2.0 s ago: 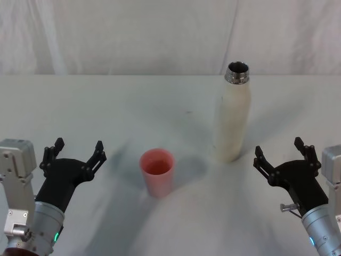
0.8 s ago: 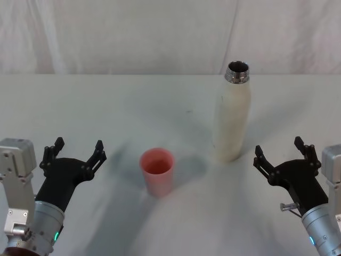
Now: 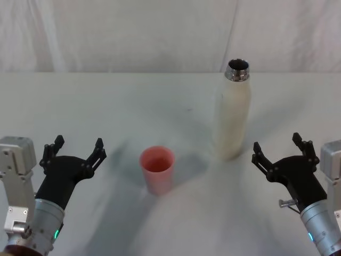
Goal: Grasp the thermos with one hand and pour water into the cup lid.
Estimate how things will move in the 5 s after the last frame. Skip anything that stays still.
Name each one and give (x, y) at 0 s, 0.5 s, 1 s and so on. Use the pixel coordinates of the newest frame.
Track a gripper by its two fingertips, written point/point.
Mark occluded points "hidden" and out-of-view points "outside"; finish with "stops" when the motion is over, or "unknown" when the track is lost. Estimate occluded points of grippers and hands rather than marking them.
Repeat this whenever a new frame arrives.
cream thermos bottle: (232, 114) (232, 114) (232, 114) (232, 114) (232, 114) (232, 113) (232, 113) (230, 112) (232, 108) (230, 103) (226, 105)
robot's right gripper: (255, 142)/(292, 134) (242, 135)/(278, 126) (228, 130)/(262, 120) (222, 122)/(255, 112) (217, 118)/(250, 109) (214, 115)/(246, 106) (211, 113)/(243, 105) (208, 111)/(239, 103) (210, 107)/(241, 99) (207, 106)/(238, 90) (204, 113)/(231, 89)

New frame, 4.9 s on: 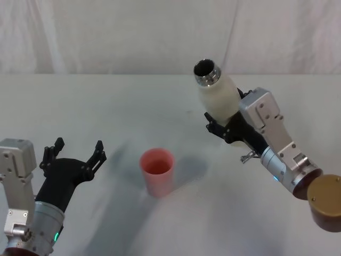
cream thermos bottle: (226, 106) (223, 104) (220, 114) (218, 122) (217, 126) (216, 126) (216, 125) (217, 124) (219, 123) (220, 121) (221, 119)
robot's right gripper: (203, 111)/(231, 89) (205, 116)/(229, 88) (203, 125)/(220, 94) (203, 136)/(213, 106) (203, 141)/(209, 112) (203, 141)/(206, 113) (204, 139)/(205, 111) (206, 137)/(207, 109) (207, 136)/(208, 108) stops

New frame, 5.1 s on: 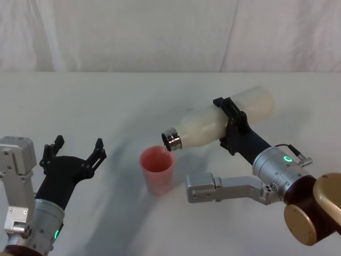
cream thermos bottle: (221, 118) (221, 119) (220, 119) (220, 119) (219, 118) (220, 112) (228, 106) (237, 103) (242, 102) (245, 101) (245, 102)
robot's right gripper: (209, 134)/(210, 106) (209, 136)/(210, 107) (208, 135)/(211, 106) (207, 134)/(212, 104) (206, 133)/(212, 103) (206, 125)/(222, 93) (207, 116)/(233, 90) (216, 108)/(246, 90) (221, 104)/(251, 92) stops

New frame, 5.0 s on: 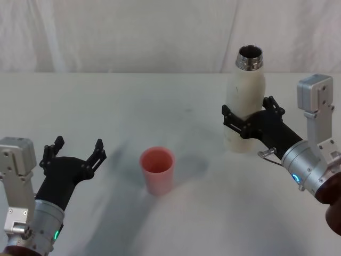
cream thermos bottle: (245, 102) (237, 105) (233, 105) (229, 104) (229, 105) (228, 107) (227, 110) (227, 112) stops
robot's right gripper: (223, 105)/(252, 93) (216, 105)/(245, 94) (211, 104)/(239, 93) (208, 105)/(237, 95) (208, 106)/(236, 96) (207, 108)/(235, 99) (206, 109)/(234, 100) (205, 110)/(235, 100) (209, 112)/(239, 102) (216, 115)/(246, 106) (223, 122)/(254, 112)

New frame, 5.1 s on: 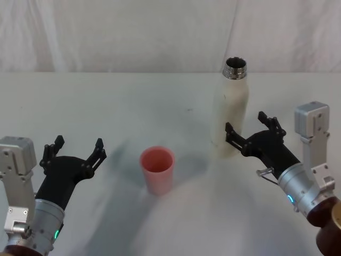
robot's right gripper: (227, 123)/(259, 113) (241, 126)/(275, 117) (251, 134)/(286, 125) (249, 147)/(284, 137) (246, 156)/(280, 146) (243, 154)/(277, 144) (239, 150)/(273, 141) (240, 150)/(275, 141) stops

